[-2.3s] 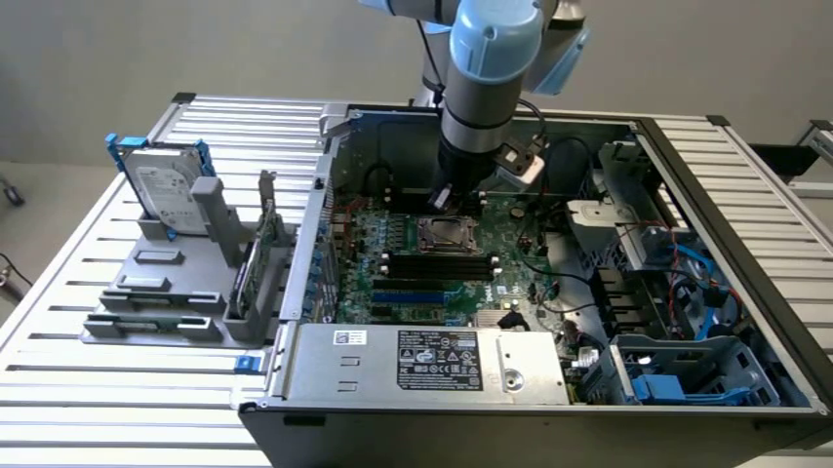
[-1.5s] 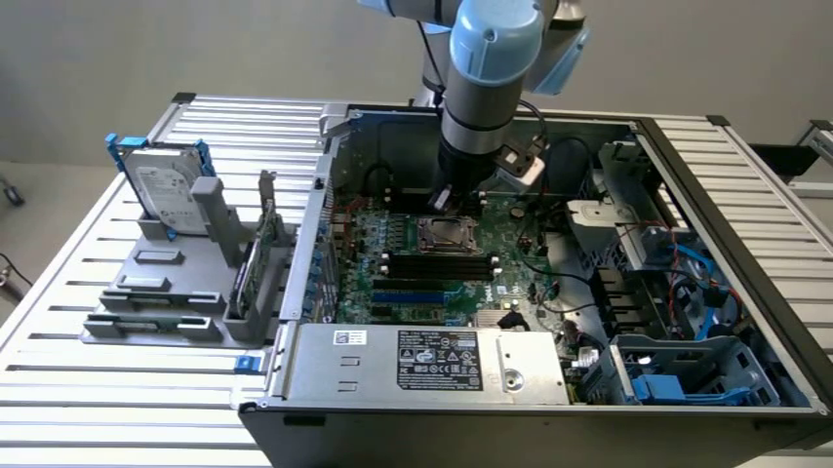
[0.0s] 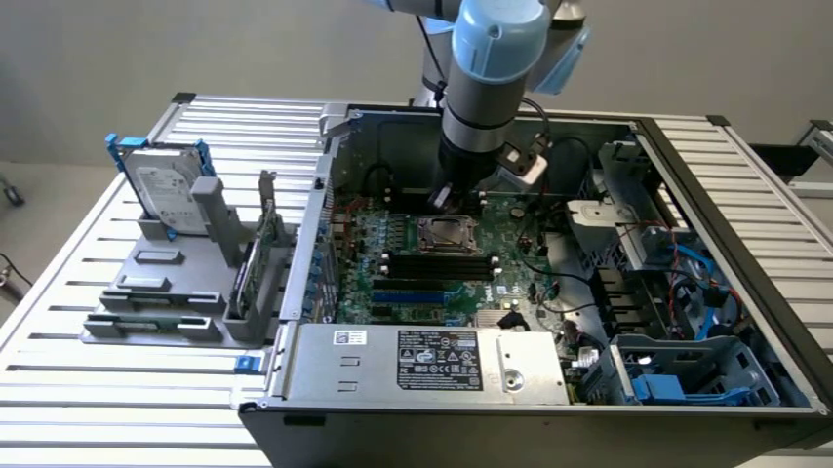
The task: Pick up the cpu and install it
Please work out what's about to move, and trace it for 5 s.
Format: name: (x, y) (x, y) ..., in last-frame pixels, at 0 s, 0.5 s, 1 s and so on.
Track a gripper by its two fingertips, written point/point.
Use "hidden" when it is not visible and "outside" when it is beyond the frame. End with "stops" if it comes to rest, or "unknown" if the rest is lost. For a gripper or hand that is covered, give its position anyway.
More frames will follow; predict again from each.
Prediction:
gripper: (456, 208)/(456, 208) (455, 212)/(455, 211) (453, 215)/(453, 215) (450, 217)/(450, 216) (446, 217)/(447, 216) (444, 216)/(444, 216) (442, 215)/(442, 215) (441, 217)/(441, 216) (439, 221)/(439, 220) (436, 226)/(437, 225) (429, 228)/(429, 228)

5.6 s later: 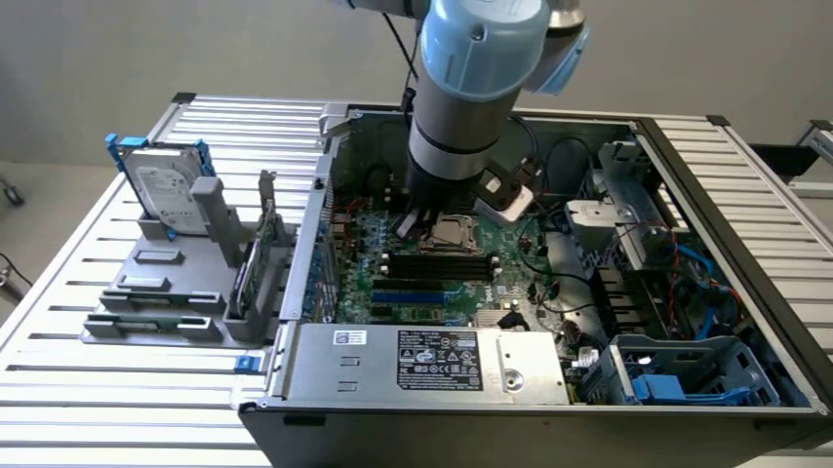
gripper: (426, 233)/(427, 233) (422, 235)/(422, 235) (420, 238)/(421, 238) (417, 241)/(418, 241) (416, 242)/(416, 242) stops

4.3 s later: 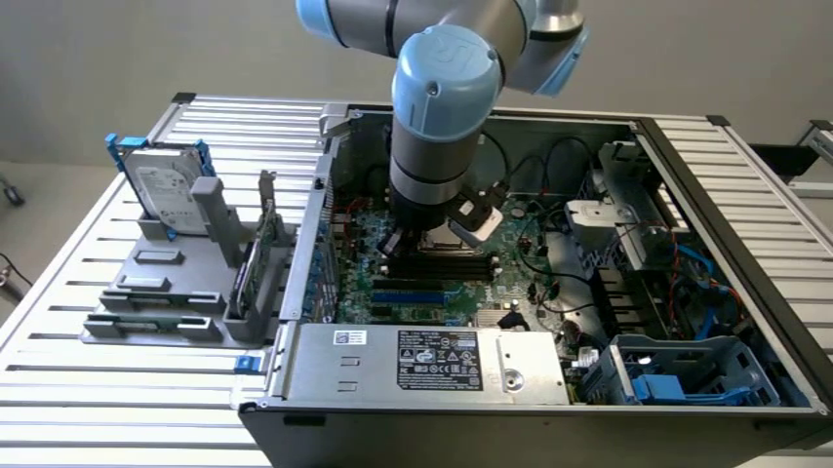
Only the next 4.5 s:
gripper: (414, 248)/(414, 247) (413, 249)/(414, 249) (413, 241)/(414, 241) (413, 233)/(413, 233) (412, 226)/(412, 226) (410, 223)/(410, 223) (408, 221)/(408, 221) (406, 218)/(406, 218) stops

